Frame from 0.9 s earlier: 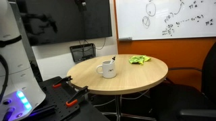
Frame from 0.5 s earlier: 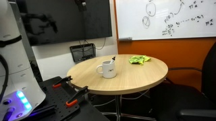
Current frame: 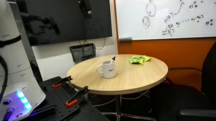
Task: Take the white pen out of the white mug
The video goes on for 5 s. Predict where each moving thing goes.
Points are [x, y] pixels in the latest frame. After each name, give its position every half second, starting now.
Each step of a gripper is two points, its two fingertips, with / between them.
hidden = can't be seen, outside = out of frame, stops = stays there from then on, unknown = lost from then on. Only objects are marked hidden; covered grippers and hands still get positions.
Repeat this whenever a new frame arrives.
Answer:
white pen with black tip: [110, 64] [110, 64] [110, 64] [110, 64] [110, 64] [111, 64] [109, 61] [107, 52] [111, 50] [118, 61] [125, 69]
gripper: [91, 18]/[87, 18] [103, 41]/[99, 39] [108, 54]/[107, 53] [111, 60]/[109, 58] [111, 63]/[109, 61] [112, 64]/[112, 63] [112, 60]/[111, 59] [110, 47]/[109, 47] [115, 47]/[114, 46] [123, 58]/[121, 57] [129, 65]/[127, 65]

